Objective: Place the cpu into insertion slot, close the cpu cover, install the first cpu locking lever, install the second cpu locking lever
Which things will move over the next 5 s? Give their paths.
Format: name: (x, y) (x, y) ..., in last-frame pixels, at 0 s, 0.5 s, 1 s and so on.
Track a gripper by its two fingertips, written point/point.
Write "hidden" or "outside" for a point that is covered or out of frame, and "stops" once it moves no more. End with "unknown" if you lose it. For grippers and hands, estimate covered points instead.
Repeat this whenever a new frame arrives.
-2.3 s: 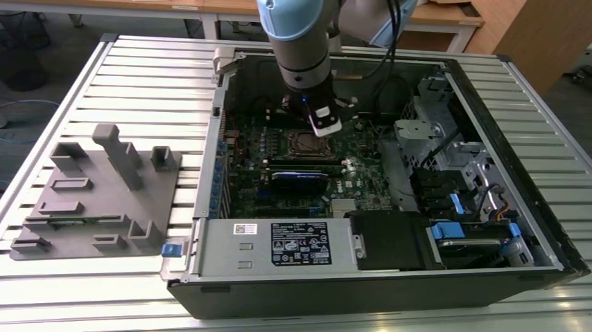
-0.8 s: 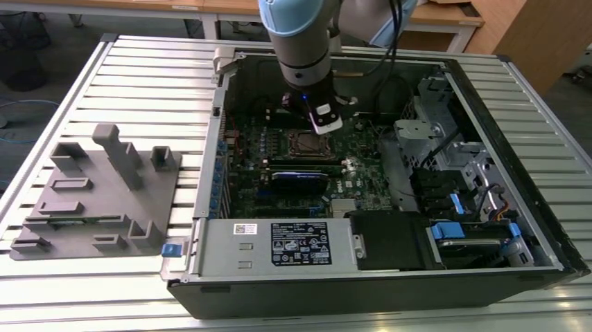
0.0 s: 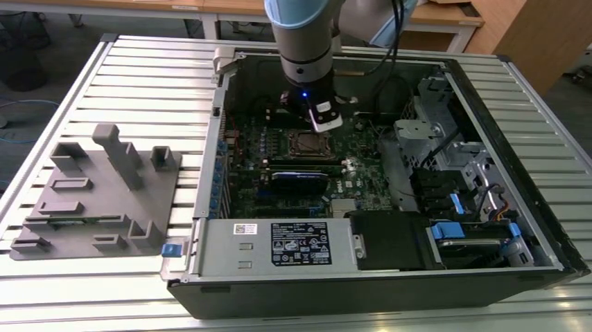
gripper: (316, 133)/(316, 133) (310, 137)/(310, 137) (305, 142)/(305, 142) (303, 144)/(303, 144) (303, 142)/(303, 142) (301, 146)/(301, 146) (302, 146)/(301, 146) (306, 146)/(306, 146) (311, 146)/(311, 146) stops

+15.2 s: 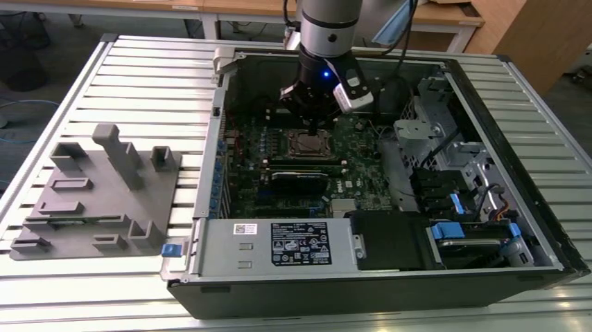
gripper: (312, 139)/(312, 139) (311, 141)/(311, 141) (311, 144)/(311, 144) (311, 143)/(311, 143) (312, 144)/(311, 144) (312, 147)/(311, 147) (312, 150)/(311, 150) (308, 151)/(308, 151) (304, 151)/(304, 151) stops

